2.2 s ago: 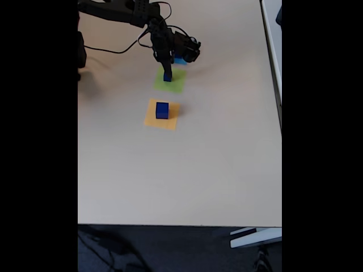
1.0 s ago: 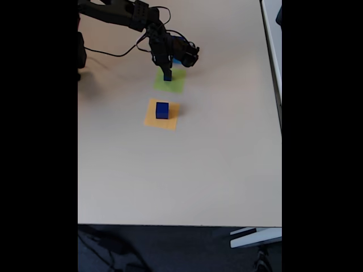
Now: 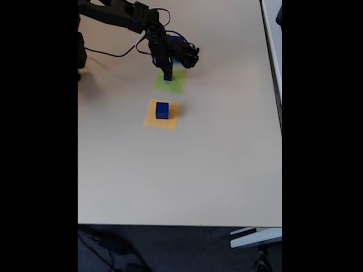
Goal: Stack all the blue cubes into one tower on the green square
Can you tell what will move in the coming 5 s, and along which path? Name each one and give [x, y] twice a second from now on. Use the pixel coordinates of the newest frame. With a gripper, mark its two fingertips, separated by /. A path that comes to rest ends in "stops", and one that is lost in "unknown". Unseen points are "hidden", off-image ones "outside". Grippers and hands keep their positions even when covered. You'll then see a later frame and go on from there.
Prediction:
tiny blue cube: [168, 72] [168, 72] [168, 72] [168, 71] [168, 70] [168, 66] [172, 39] [174, 40] [178, 39] stops
gripper: [173, 71]/[172, 77] [172, 70]/[171, 77] [171, 70]/[171, 76] [171, 70]/[171, 74] [171, 70]/[171, 72] [171, 66]/[171, 67] [176, 38]/[175, 40] [177, 39]/[176, 40] [183, 38]/[182, 40] [182, 40]/[182, 41] [180, 41]/[180, 42]

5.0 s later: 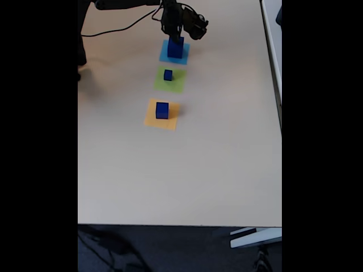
gripper: [180, 41]/[180, 42] [180, 41]/[179, 43] [185, 36]/[183, 43] [192, 41]/[192, 55] [180, 64]/[178, 81] [176, 64]/[172, 80] [175, 63]/[172, 78] [172, 67]/[170, 81] [172, 68]/[171, 77] [171, 70]/[169, 77] [168, 72]/[168, 77]

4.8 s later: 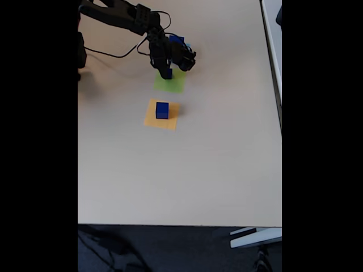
small blue cube: [168, 74] [168, 74] [170, 70] [172, 82] [166, 93] [164, 102] stops
gripper: [168, 72]/[167, 78] [168, 72]/[168, 77] [170, 69]/[169, 74] [174, 79]/[173, 83] [165, 92]/[164, 97] [164, 102]/[163, 107] [164, 102]/[163, 107] [164, 102]/[163, 107] [164, 102]/[161, 111] [172, 95]/[171, 108] [195, 59]/[195, 74]

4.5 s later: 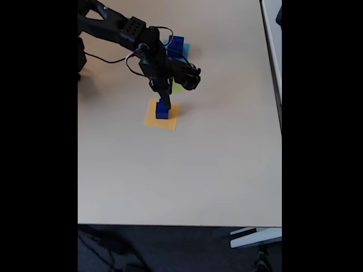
gripper: [172, 95]/[171, 108] [195, 59]/[195, 74] [187, 35]/[182, 49] [183, 35]/[180, 48] [181, 36]/[178, 48] [180, 37]/[178, 48] [181, 38]/[179, 48] [181, 39]/[179, 47] [181, 40]/[180, 46] [180, 41]/[179, 43] [182, 41]/[181, 42]

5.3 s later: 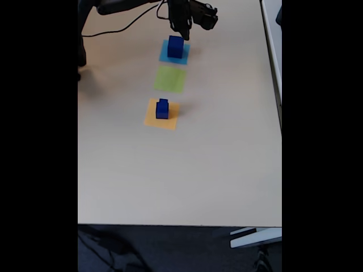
tiny blue cube: [187, 37] [180, 72] [173, 85] [169, 91] [164, 98] [164, 99] stops
gripper: [190, 38]/[190, 39] [181, 74]/[181, 76] [175, 83]/[175, 84] [170, 91]/[170, 93] [168, 96]/[168, 97] [167, 99]/[167, 101] [167, 99]/[167, 101] [167, 99]/[167, 101] [166, 99]/[166, 102] [166, 100]/[166, 103] [169, 96]/[168, 103]

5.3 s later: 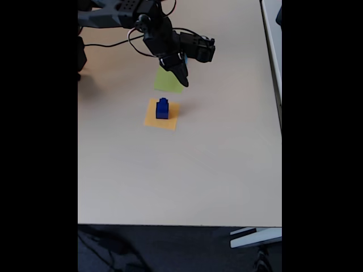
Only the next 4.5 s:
large blue cube: hidden hidden hidden [176, 47] [176, 47] [176, 46] [177, 46] [179, 48] [175, 66] [173, 70]
gripper: [189, 77]/[189, 85] [194, 37]/[191, 52] [193, 39]/[189, 57] [196, 29]/[191, 54] [188, 30]/[182, 54] [183, 37]/[178, 59] [182, 41]/[179, 51] [184, 46]/[182, 56] [180, 62]/[178, 73] [177, 67]/[175, 78]

